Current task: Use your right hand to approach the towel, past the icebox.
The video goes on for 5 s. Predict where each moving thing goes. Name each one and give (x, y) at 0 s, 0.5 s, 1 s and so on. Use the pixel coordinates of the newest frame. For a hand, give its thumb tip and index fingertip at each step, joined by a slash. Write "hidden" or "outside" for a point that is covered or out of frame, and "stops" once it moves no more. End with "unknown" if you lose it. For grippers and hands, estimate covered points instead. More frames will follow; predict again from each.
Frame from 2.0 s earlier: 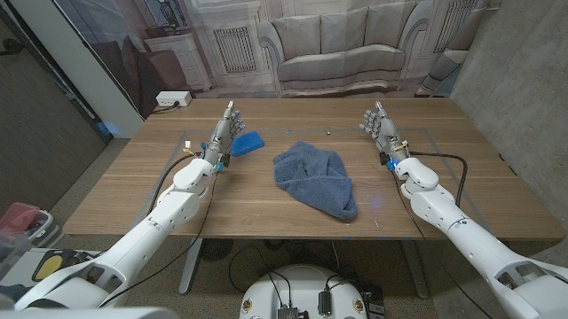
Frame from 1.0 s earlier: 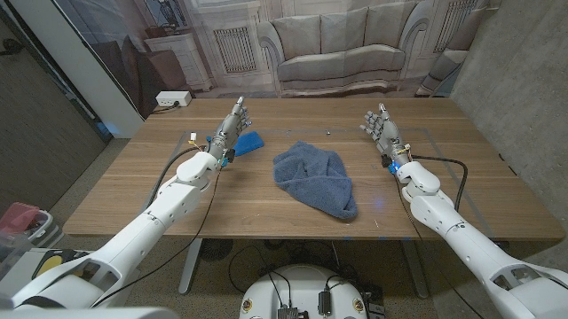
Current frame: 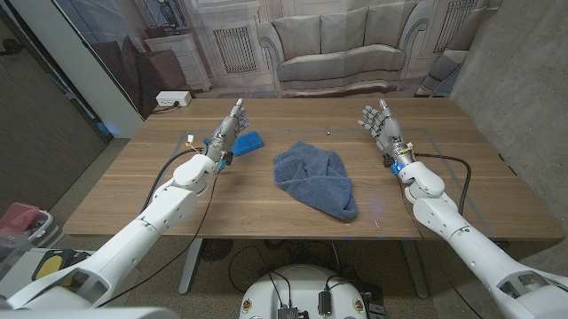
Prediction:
left robot hand: (240, 99)/(245, 109) (240, 101)/(243, 110) (238, 102)/(242, 111) (237, 103)/(241, 111) (233, 103)/(238, 112) stops
right robot hand: (382, 100)/(367, 106) (384, 98)/(367, 103) (385, 96)/(366, 99) (386, 94)/(366, 96) (384, 91)/(364, 91) (383, 91)/(362, 88) (382, 90)/(360, 85) (376, 92)/(356, 84) (368, 94)/(351, 83) (362, 96)/(347, 83) (355, 98)/(343, 83)

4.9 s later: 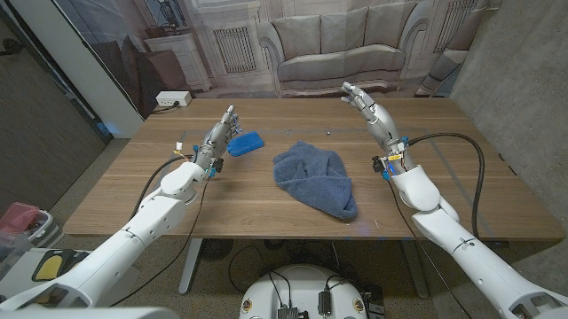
left robot hand: (232, 106)/(236, 114) (230, 106)/(237, 115) (228, 106)/(236, 115) (226, 107)/(233, 116) (225, 109)/(233, 117) (225, 109)/(233, 117) (223, 108)/(232, 117) stops
right robot hand: (357, 97)/(344, 82) (348, 101)/(339, 85) (337, 105)/(331, 86) (327, 110)/(323, 90) (320, 115)/(318, 96) (316, 119)/(315, 98) (312, 123)/(311, 103) (307, 128)/(308, 107) (301, 134)/(303, 112) (295, 141)/(296, 119) (290, 147)/(291, 125)

